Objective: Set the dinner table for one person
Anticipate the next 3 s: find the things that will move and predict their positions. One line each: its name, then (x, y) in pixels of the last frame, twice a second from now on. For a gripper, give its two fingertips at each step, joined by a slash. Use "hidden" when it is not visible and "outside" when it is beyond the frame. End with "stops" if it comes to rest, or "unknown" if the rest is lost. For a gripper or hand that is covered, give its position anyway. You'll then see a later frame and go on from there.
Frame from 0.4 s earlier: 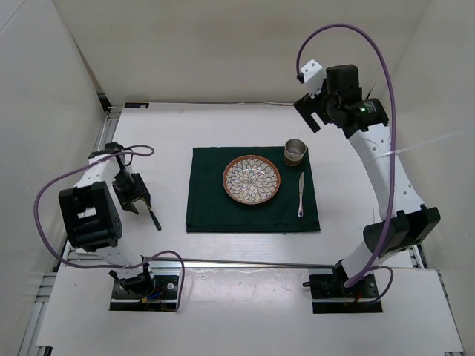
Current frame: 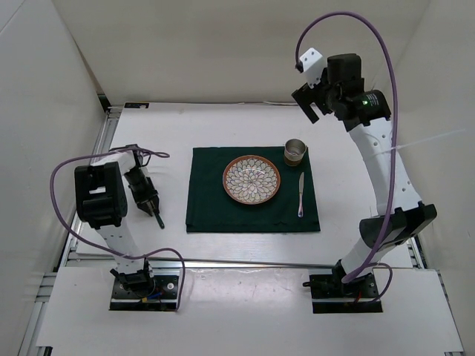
gold fork with dark green handle: (154, 208) (177, 196) (200, 185) (203, 189) stops
robot's left gripper: (152, 214)/(158, 212) (159, 175)/(160, 174) (206, 178)/(208, 178) (205, 199)/(206, 199) (203, 198)/(205, 198) (195, 196)/(213, 192) (161, 164)/(183, 156)
robot's right gripper: (311, 108)/(336, 88) (315, 145)/(338, 128) (329, 163)/(352, 149) (332, 159)/(356, 144) (330, 155)/(354, 140) stops

